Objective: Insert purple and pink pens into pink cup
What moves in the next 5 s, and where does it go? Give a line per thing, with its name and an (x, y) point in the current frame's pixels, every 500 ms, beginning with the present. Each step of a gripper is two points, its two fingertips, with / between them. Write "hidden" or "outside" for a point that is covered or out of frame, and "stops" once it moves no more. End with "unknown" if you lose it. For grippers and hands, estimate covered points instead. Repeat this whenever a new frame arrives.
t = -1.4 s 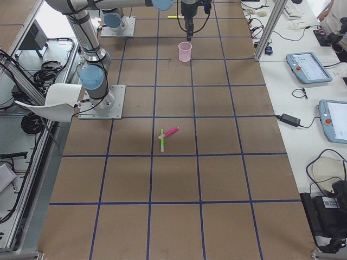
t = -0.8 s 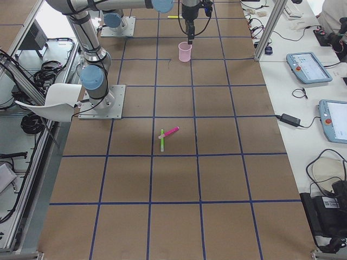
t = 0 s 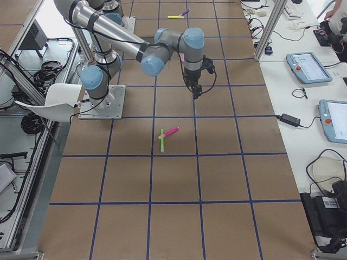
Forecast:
pink pen: (169, 133) (169, 133) (169, 133) (171, 129) (181, 112) (191, 96) (195, 68) (193, 35) (191, 36) (189, 37) (188, 42)
robot's left gripper: outside outside outside outside outside outside/(191, 0) (184, 2)/(191, 7) (183, 6)/(189, 11) (184, 9)/(188, 12) (186, 10)/(187, 11) (191, 3)/(192, 3)
robot's right gripper: (188, 86)/(195, 97) (177, 114)/(186, 124) (172, 123)/(180, 133) (170, 127)/(176, 134) (175, 130)/(176, 132) (194, 108)/(195, 110) (202, 56)/(204, 57) (194, 30)/(196, 31) (192, 28)/(194, 29) (190, 33)/(191, 34) (189, 35)/(191, 37)

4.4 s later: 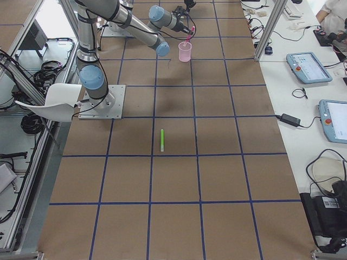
pink pen: (189, 36) (188, 41) (187, 46) stops
purple pen: hidden hidden (203, 4) (203, 14) (199, 28) (191, 37) (187, 43) (187, 46) stops
robot's left gripper: (185, 10)/(187, 12) (189, 5)/(190, 6) outside (209, 11)/(210, 12) (205, 23)/(206, 24) (196, 33)/(197, 34) (191, 35)/(192, 36) (189, 36)/(192, 37) (188, 31)/(196, 37) (195, 16)/(199, 23) (190, 2)/(193, 9)
robot's right gripper: (190, 32)/(192, 33) (189, 35)/(191, 36) (189, 31)/(196, 36) (203, 29)/(211, 36) (207, 35)/(214, 44) (193, 31)/(198, 42) (189, 31)/(194, 41) stops

